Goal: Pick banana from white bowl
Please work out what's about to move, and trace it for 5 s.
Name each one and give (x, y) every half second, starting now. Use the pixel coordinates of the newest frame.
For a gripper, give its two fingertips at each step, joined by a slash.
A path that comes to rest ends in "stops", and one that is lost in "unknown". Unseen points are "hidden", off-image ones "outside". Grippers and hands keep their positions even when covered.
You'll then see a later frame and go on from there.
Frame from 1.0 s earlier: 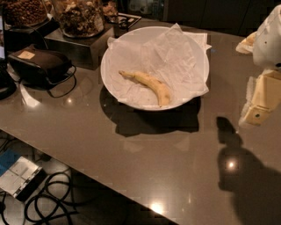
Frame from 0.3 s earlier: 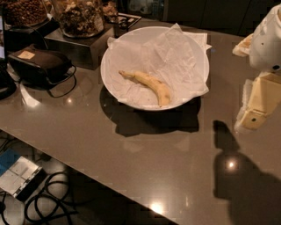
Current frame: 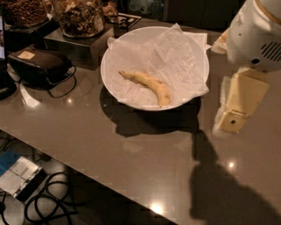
robot gripper: (220, 134)/(213, 50) (193, 133)/(187, 37) (167, 116)/(171, 29) (142, 92)/(161, 31) (131, 84)/(154, 33) (122, 75)/(148, 42) (122, 74)/(150, 50) (124, 76)/(155, 57) (129, 80)/(160, 66) (140, 85)/(166, 76) (145, 88)/(172, 81)

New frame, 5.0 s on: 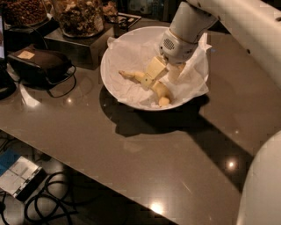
yellow banana: (149, 83) (149, 83) (149, 83) (148, 84) (144, 86) (142, 89) (139, 84) (137, 75) (132, 64) (127, 53) (116, 49)
white paper liner: (157, 69) (157, 69) (156, 70) (155, 72) (150, 75) (148, 77) (149, 77) (152, 74) stops
robot gripper: (145, 88)/(172, 81) (144, 91)/(171, 84) (144, 93)/(169, 85) (145, 94)/(166, 87) (148, 95)/(161, 89) (148, 97)/(158, 92) (146, 91)/(156, 86) (143, 81)/(153, 77) (139, 70)/(150, 65) (134, 60)/(145, 55) (125, 57)/(136, 51)

